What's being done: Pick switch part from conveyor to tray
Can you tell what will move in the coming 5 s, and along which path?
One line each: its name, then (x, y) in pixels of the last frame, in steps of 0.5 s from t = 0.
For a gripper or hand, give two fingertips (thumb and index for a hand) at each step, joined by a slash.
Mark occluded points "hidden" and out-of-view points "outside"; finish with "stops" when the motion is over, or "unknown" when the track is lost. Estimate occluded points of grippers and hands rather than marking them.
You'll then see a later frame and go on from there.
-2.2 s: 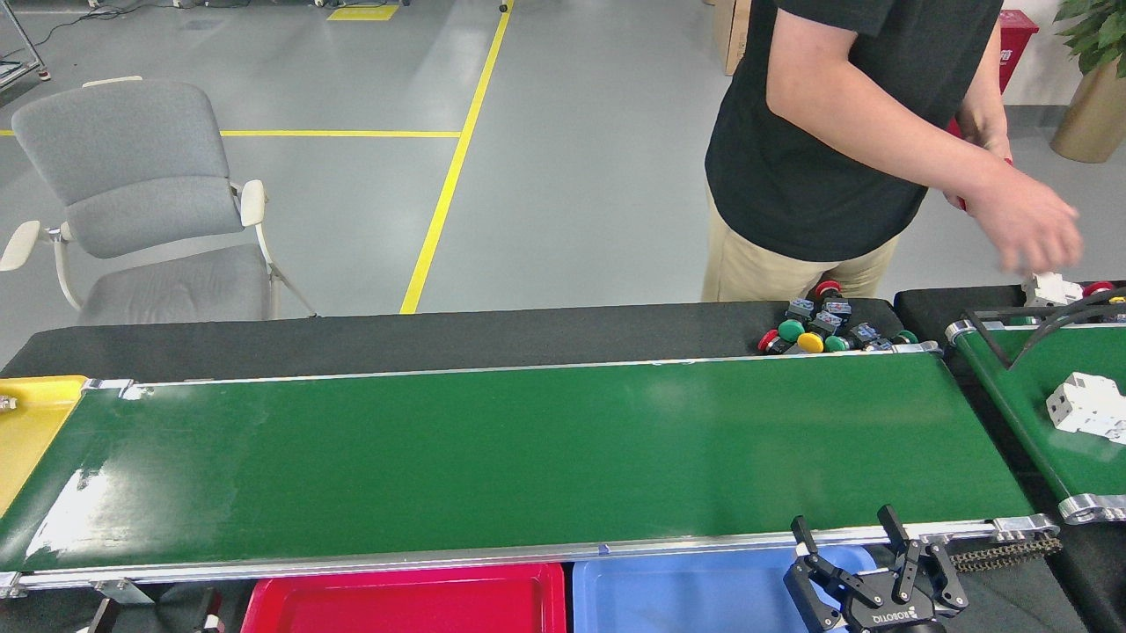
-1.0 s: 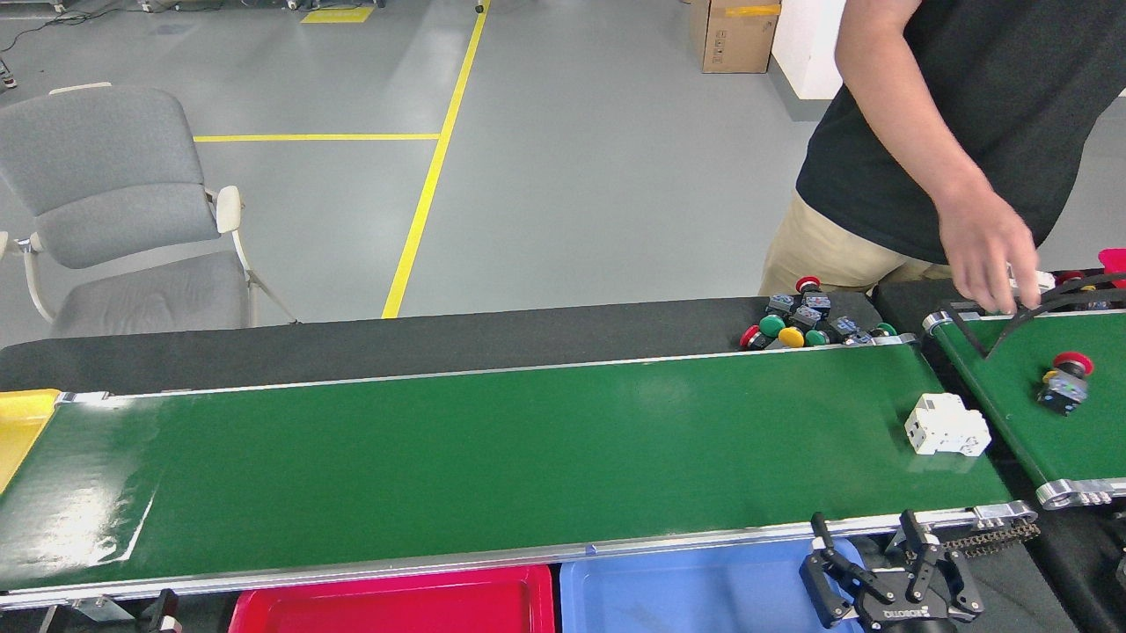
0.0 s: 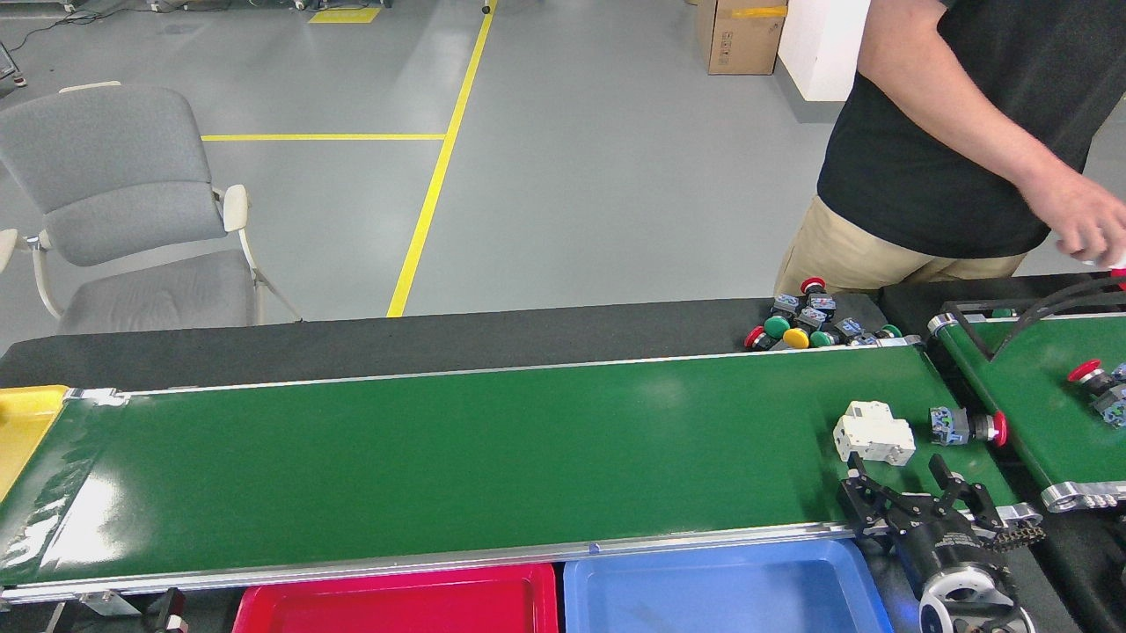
white circuit breaker: (874, 434) (829, 433) (806, 430) (806, 532) (806, 613) (805, 623) (806, 624) (806, 624) hidden (808, 622) (808, 622)
white breaker with red lever: (1112, 257) hidden (1112, 394) (1088, 396) (1043, 401) (994, 416) (949, 430) (911, 432) (875, 434) (840, 437) (802, 438)
red push-button switch: (968, 427) (933, 434) (903, 439) (867, 444) (831, 447) (795, 450) (753, 450) (708, 446) (644, 462) (586, 487) hidden
red push-button switch: (1101, 390) (1056, 394) (981, 422) (921, 441) (886, 445) (851, 448) (813, 443) (773, 430) (734, 429) (699, 432) (661, 433)
red push-button switch: hidden (1097, 392) (1054, 399) (979, 429) (922, 451) (886, 455) (852, 455) (818, 454) (778, 456) (740, 458) (700, 460)
red push-button switch: (816, 295) (816, 295) (821, 296) hidden hidden hidden (1051, 418) (973, 420) (919, 420) (884, 424) (848, 426)
green push-button switch: (834, 334) (834, 334) (838, 336) (1011, 305) hidden hidden hidden hidden hidden (1090, 439) (1026, 454)
green push-button switch: hidden hidden hidden hidden hidden hidden hidden hidden hidden (1093, 403) (1030, 420)
green push-button switch: (779, 316) (779, 316) (785, 318) (786, 318) (789, 318) (793, 319) (852, 296) (940, 260) hidden hidden hidden
green push-button switch: (876, 336) (876, 336) (882, 336) (884, 330) (888, 328) (891, 328) (971, 291) (1091, 236) hidden hidden hidden
yellow push-button switch: (802, 329) (802, 329) (807, 330) (821, 324) (832, 321) (835, 323) (835, 323) (834, 322) (834, 322) (839, 318) (846, 313)
hand on the left: (1108, 243)/(1115, 262) (1102, 268)/(1102, 292) (919, 296)/(900, 319) (1028, 281)/(1015, 300) (1054, 249)/(1054, 268) (920, 269)/(915, 297) (880, 273)/(860, 301) (961, 246)/(925, 264) outside (802, 297)/(775, 320) (813, 327)/(783, 352)
hand on the right: outside outside (1045, 282)/(1067, 296) outside outside outside (950, 261)/(961, 292) (1063, 218)/(1080, 230) outside (905, 268)/(910, 297) (838, 295)/(851, 332)
robot's left gripper: (76, 609)/(175, 597) (76, 606)/(176, 595) (77, 606)/(176, 594) (89, 606)/(186, 600) (85, 605)/(182, 600) (89, 597)/(186, 592) (91, 584)/(187, 579) (91, 580)/(187, 575) (93, 584)/(189, 579) stops
robot's right gripper: (936, 460)/(860, 458) (868, 440)/(798, 446) (816, 422)/(804, 423) (825, 548)/(788, 569) (875, 563)/(804, 576) (863, 488)/(787, 494) (812, 458)/(741, 465) (716, 423)/(688, 428) (684, 432)/(674, 434) (518, 546)/(475, 627) (648, 506)/(583, 547)

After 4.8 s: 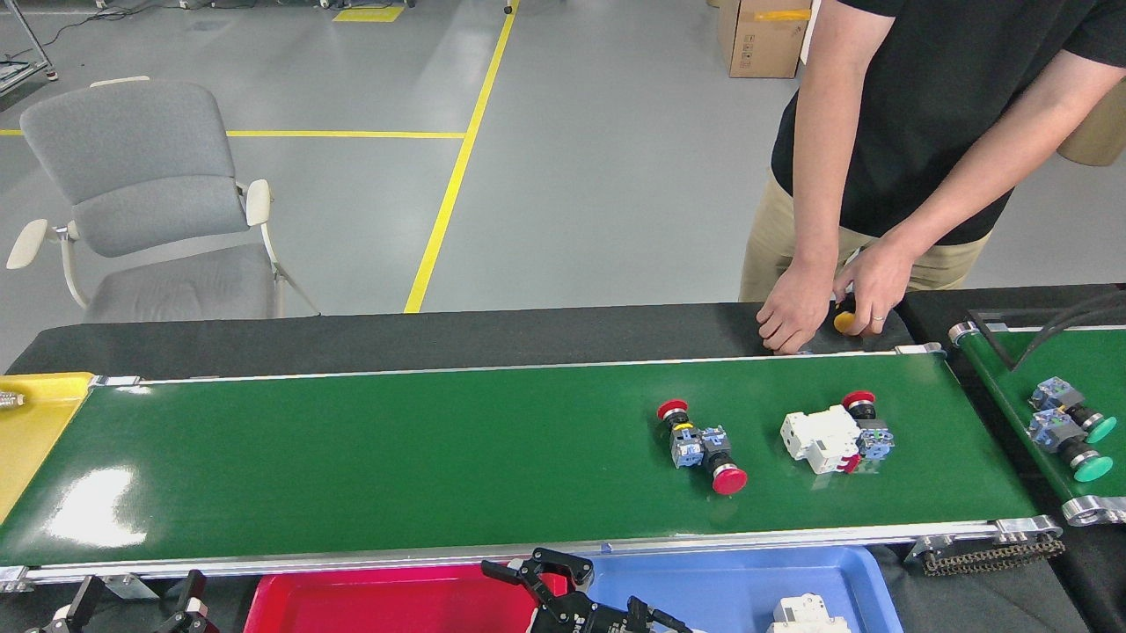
white breaker with red lever: (822, 438) (778, 439) (737, 441) (716, 446) (683, 448) (642, 448) (583, 448) (538, 450) (497, 450) (465, 448) (443, 443)
red push-button switch: (681, 433) (637, 434) (597, 435) (569, 434) (544, 433) hidden hidden hidden hidden hidden hidden
red push-button switch: (721, 459) (675, 462) (632, 464) (600, 446) (563, 447) (457, 624) hidden hidden hidden hidden hidden
red push-button switch: (867, 426) (825, 426) (785, 428) (764, 435) (734, 436) (693, 436) (634, 434) (589, 435) (548, 436) (518, 436) (496, 436)
green push-button switch: (1070, 445) (973, 465) (915, 476) (894, 487) (859, 492) (816, 490) (754, 485) (709, 485) (663, 467) (626, 445) (586, 491)
green push-button switch: (1072, 408) (980, 434) (923, 447) (906, 459) (873, 462) (832, 461) (771, 455) (725, 454) (687, 446) (656, 438) (614, 479)
green push-button switch: hidden (1100, 396) (1073, 399) (1022, 449) (981, 476) (938, 474) (873, 464) (828, 463) (786, 463) (751, 467) (712, 468)
green push-button switch: hidden hidden hidden hidden (1108, 445) (1006, 469) (924, 462) (878, 461) (836, 461) (802, 463) (763, 465)
red push-button switch: hidden hidden hidden hidden hidden (1093, 390) (1037, 380) (970, 384) (917, 387) (885, 388) (849, 391)
yellow push-button switch: (846, 313) hidden hidden hidden hidden hidden (1116, 380) (1064, 381) (1025, 386) (988, 406) (952, 435)
red push-button switch: hidden hidden hidden hidden hidden hidden hidden hidden hidden (729, 187) (916, 221)
hand on the left: (813, 327)/(783, 352) outside (818, 193)/(806, 211) (836, 178)/(827, 195) outside outside (792, 128)/(781, 137) outside outside (738, 174)/(720, 189) (920, 209)/(896, 228)
hand on the right: (838, 295)/(851, 332) outside (915, 209)/(917, 223) (835, 273)/(843, 286) outside outside outside outside outside (751, 181)/(749, 204) (959, 167)/(948, 195)
robot's left gripper: (102, 582)/(196, 578) (102, 582)/(197, 577) (102, 569)/(197, 565) (108, 556)/(202, 553) (161, 530)/(249, 533) (166, 532)/(253, 534) (219, 530)/(302, 540) (468, 497)/(543, 524) (472, 471)/(543, 491) (423, 444)/(492, 455) (436, 445)/(446, 446)
robot's right gripper: (500, 557)/outside (847, 532)/(767, 533) (717, 456)/(645, 476) (602, 428)/(551, 449) (551, 425)/(550, 426) (496, 557)/outside (800, 544)/(726, 555) (769, 496)/(692, 504) (738, 462)/(664, 470) (638, 423)/(629, 425) (614, 437)/(610, 438)

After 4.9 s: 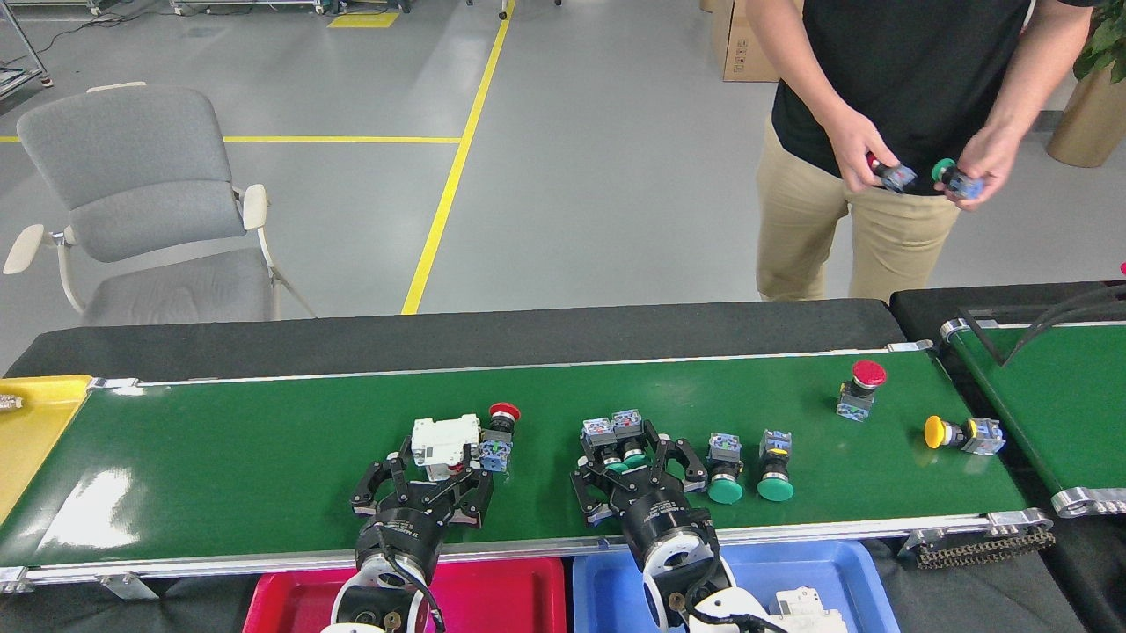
white breaker with red lever: (445, 445) (440, 439) (491, 465) (556, 508) (648, 601) (657, 603) (658, 602) (650, 598) stops
red push-button switch: (498, 436) (489, 436) (447, 441) (407, 445) (375, 444) (354, 438) (320, 435) (267, 439) (233, 444) (254, 483) (376, 568)
green push-button switch: (602, 448) (551, 587) hidden hidden hidden hidden hidden hidden hidden hidden hidden
green push-button switch: (630, 440) (578, 569) (546, 592) (522, 610) (528, 610) (545, 612) (544, 610) (535, 610) hidden hidden (532, 612)
green push-button switch: (725, 468) (681, 470) (640, 472) (600, 475) (566, 477) (540, 478) (502, 477) (447, 478) (400, 482) (357, 484) (322, 484)
green push-button switch: (776, 464) (732, 468) (692, 470) (653, 472) (619, 476) (593, 478) (555, 477) (500, 477) (453, 479) (409, 482) (373, 482)
red push-button switch: (860, 390) (820, 392) (783, 393) (747, 395) (718, 398) (698, 403) (662, 403) (620, 393) (480, 535) (401, 616) (398, 619)
yellow push-button switch: (964, 434) (922, 436) (885, 438) (849, 440) (818, 445) (796, 452) (760, 455) (704, 452) (659, 452) (618, 454) (583, 455)
red push-button switch: (892, 174) (970, 329) (933, 382) (897, 427) (869, 433) (850, 443) (813, 445) (758, 442) (714, 440) (673, 441) (640, 444)
green push-button switch: (957, 179) (1111, 277) (1049, 266) (985, 289) (924, 422) (911, 435) (876, 436) (822, 433) (776, 430) (735, 432) (704, 436)
hand on the left: (894, 164)/(874, 185) (982, 311)/(947, 327) (996, 270)/(961, 288) (984, 243)/(953, 260) (854, 219)/(839, 229) outside outside outside outside outside outside
hand on the right: (959, 167)/(948, 195) outside outside (1025, 224)/(1014, 276) (1013, 242)/(1017, 252) (1025, 284)/(1046, 304) (1031, 298)/(1052, 316) (1016, 294)/(1037, 312) (1003, 290)/(1025, 307) (999, 289)/(1020, 305) (1010, 293)/(1031, 309)
robot's left gripper: (437, 443)/(449, 444) (430, 434)/(438, 435) (458, 456)/(466, 459) (583, 520)/(597, 530) (599, 553)/(669, 611) (217, 534)/(304, 533) (220, 514)/(301, 517) (217, 465)/(291, 470) (209, 446)/(243, 445) (233, 459)/(239, 460) (352, 589)/outside
robot's right gripper: (617, 429)/(613, 430) (572, 552)/(554, 566) (562, 565)/(500, 631) (962, 509)/(879, 508) (959, 528)/(877, 530) (808, 458)/(735, 474) (688, 394)/(638, 404) (633, 395)/(632, 396) (500, 521)/(434, 579) (722, 512)/(646, 535) (864, 534)/(782, 534)

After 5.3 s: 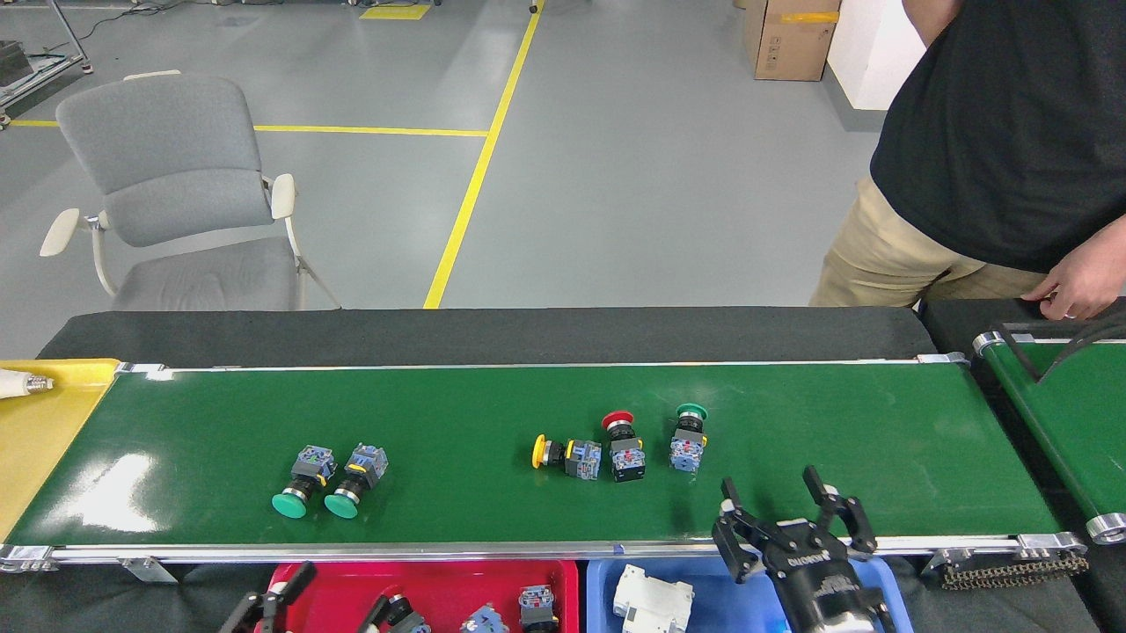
white circuit breaker: hidden (822, 628) (818, 627) (816, 626) (815, 626) (815, 626) (815, 626) (809, 624) (801, 621) (791, 617) (788, 616)
white breaker with red lever: (653, 601) (656, 601) (652, 600) (651, 600) (652, 600) (651, 600) (648, 601) (641, 601) (636, 600) (627, 599) (624, 598)
red push-button switch: (482, 626) (515, 624) (511, 624) hidden (510, 626) (510, 627) (509, 628) (505, 628) (501, 628) stops
green push-button switch: (538, 612) (542, 610) (537, 610) hidden (537, 610) (534, 611) (530, 612) (525, 612) (519, 613) (512, 614) (510, 614)
green push-button switch: (304, 482) (271, 477) (230, 479) (198, 482) (233, 503) (337, 549) (458, 603) (465, 610) (460, 611) (452, 613) (450, 613)
green push-button switch: (355, 480) (322, 477) (281, 478) (252, 460) (242, 450) (210, 454) (163, 460) (116, 467) (61, 475) (35, 482) hidden
red push-button switch: (403, 617) (410, 615) (404, 615) (397, 617) (393, 617) (390, 620) (386, 624) (376, 624) (369, 626) (361, 629) (359, 629)
yellow push-button switch: (566, 455) (531, 455) (490, 455) (448, 455) (410, 457) (366, 460) (320, 464) (272, 469) (220, 476) (170, 483) (147, 484)
red push-button switch: (623, 445) (581, 441) (542, 439) (502, 440) (464, 441) (422, 443) (376, 446) (330, 451) (279, 456) (230, 455) (194, 449)
green push-button switch: (688, 438) (651, 436) (618, 432) (501, 534) (438, 592) (431, 591) (423, 589) (418, 591) (411, 593) (403, 595) (401, 595)
hand on the right: (1020, 297)/(1042, 313) (1031, 302)/(1053, 318) (1023, 299)/(1043, 315) (1018, 296)/(1037, 313) (1019, 297)/(1040, 313) (1017, 295)/(1038, 312) (1012, 292)/(1032, 310) (1001, 287)/(1020, 305) (987, 283)/(1008, 299) (972, 278)/(992, 293) (967, 277)/(985, 291)
robot's left gripper: (319, 571)/(387, 604) (186, 554)/(270, 558) (169, 504)/(246, 508) (182, 481)/(228, 480) (225, 500)/(235, 501) (362, 607)/outside (183, 593)/(265, 594) (153, 544)/(239, 542) (156, 513)/(236, 511) (141, 496)/(218, 490) (147, 488)/(167, 485)
robot's right gripper: (808, 470)/(734, 481) (656, 427)/(617, 439) (623, 429)/(620, 430) (511, 532)/(452, 598) (699, 449)/(631, 478) (954, 515)/(874, 512) (949, 530)/(869, 534) (927, 552)/(850, 567) (916, 532)/(841, 549) (902, 528)/(828, 548) (880, 526)/(809, 549)

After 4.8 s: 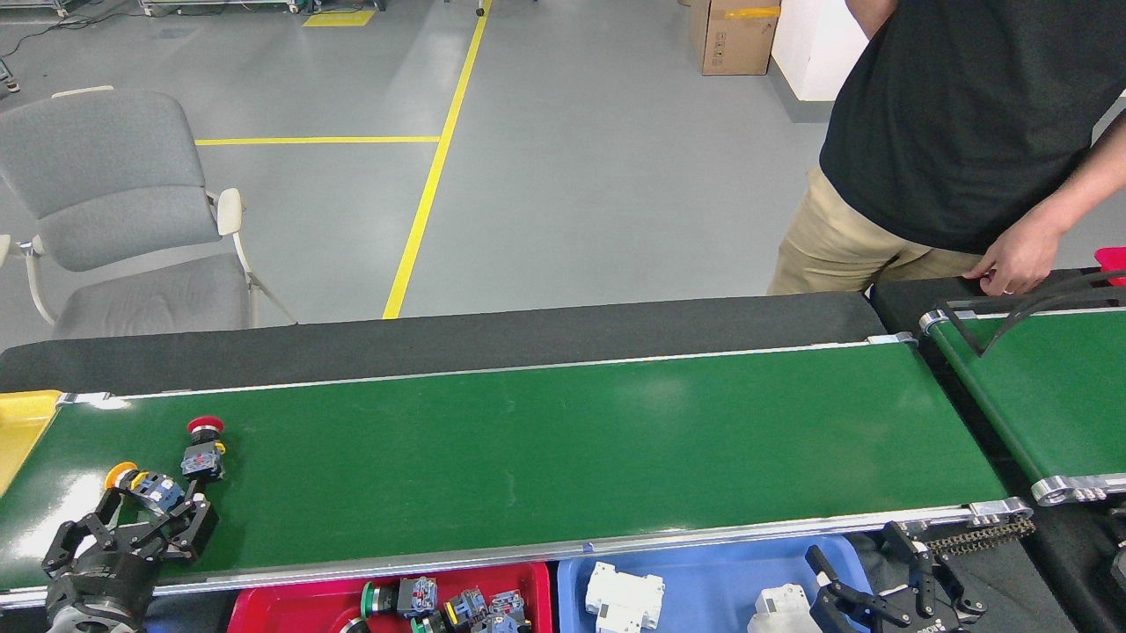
white circuit breaker: (786, 615) (790, 617) (798, 621) (807, 624) (809, 624) (790, 617) (775, 610) (770, 607) (772, 608) (825, 626) (843, 631)
white breaker with red lever: (623, 598) (627, 598) (634, 600) (642, 601) (644, 601) (626, 599) (611, 596) (607, 595) (610, 596) (660, 602) (679, 606)
red push-button switch: (493, 628) (496, 628) (500, 628) (506, 628) (507, 628) (494, 628) (481, 629) (477, 629) (480, 629) (524, 623) (539, 624)
green push-button switch: (509, 614) (512, 614) (518, 614) (526, 612) (528, 612) (511, 613) (497, 615) (493, 615) (495, 614) (545, 609) (563, 608)
green push-button switch: (449, 614) (452, 612) (460, 612) (467, 609) (468, 608) (451, 613) (437, 615) (433, 615) (437, 614) (486, 600) (503, 599)
green push-button switch: hidden hidden hidden (2, 469) (2, 469) hidden hidden hidden hidden (32, 431) (50, 421)
red push-button switch: (357, 629) (361, 628) (369, 628) (382, 626) (384, 626) (361, 629) (345, 631) (342, 631) (346, 631) (402, 616) (419, 612)
yellow push-button switch: (144, 485) (157, 486) (348, 594) hidden hidden hidden hidden hidden hidden hidden hidden
red push-button switch: (204, 450) (184, 450) (211, 480) (182, 476) (144, 473) (74, 495) hidden (11, 480) hidden (53, 413) (73, 407)
green push-button switch: (399, 596) (403, 594) (411, 592) (419, 590) (419, 589) (402, 596) (386, 602) (382, 603) (385, 602) (439, 578) (457, 573)
hand on the right: (964, 276)/(983, 290) (970, 278)/(988, 292) (985, 282)/(1004, 298) (1001, 289)/(1021, 304) (1005, 290)/(1024, 306) (971, 279)/(992, 293) (939, 269)/(959, 283) (929, 266)/(948, 280) (933, 267)/(952, 281) (1036, 305)/(1057, 320) (1057, 308)/(1082, 330)
robot's left gripper: (128, 491)/(192, 483) (155, 490)/(167, 488) (339, 611)/outside (256, 583)/(329, 603) (127, 557)/(213, 550) (45, 519)/(133, 506) outside/(18, 493) outside (1, 512)/(17, 507) (172, 466)/(251, 473) (193, 529)/(276, 530)
robot's right gripper: (889, 527)/(817, 548) (880, 527)/(809, 549) (879, 527)/(808, 550) (884, 526)/(813, 548) (886, 526)/(814, 547) (885, 523)/(813, 545) (882, 518)/(810, 541) (869, 510)/(799, 534) (869, 511)/(799, 535) (957, 507)/(876, 514) (1002, 570)/(916, 564)

